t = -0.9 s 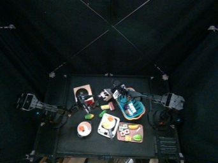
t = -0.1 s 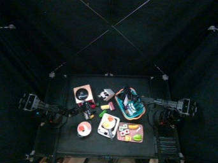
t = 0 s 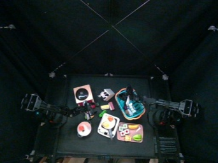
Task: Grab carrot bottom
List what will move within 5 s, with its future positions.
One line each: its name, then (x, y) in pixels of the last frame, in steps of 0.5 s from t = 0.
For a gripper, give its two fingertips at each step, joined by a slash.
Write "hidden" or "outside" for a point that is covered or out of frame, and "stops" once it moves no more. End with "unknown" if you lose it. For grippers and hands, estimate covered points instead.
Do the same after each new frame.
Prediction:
robot's left gripper: (96, 103)/(98, 111) (101, 105)/(102, 112) (100, 103)/(103, 110) (95, 97)/(98, 104) (89, 97)/(92, 104) stops
robot's right gripper: (117, 96)/(117, 96) (121, 99)/(121, 98) (121, 107)/(121, 106) (121, 114)/(121, 113) (116, 119)/(117, 119) (112, 119)/(113, 117) (109, 122)/(111, 117) (108, 122)/(110, 116) (107, 124)/(110, 118) stops

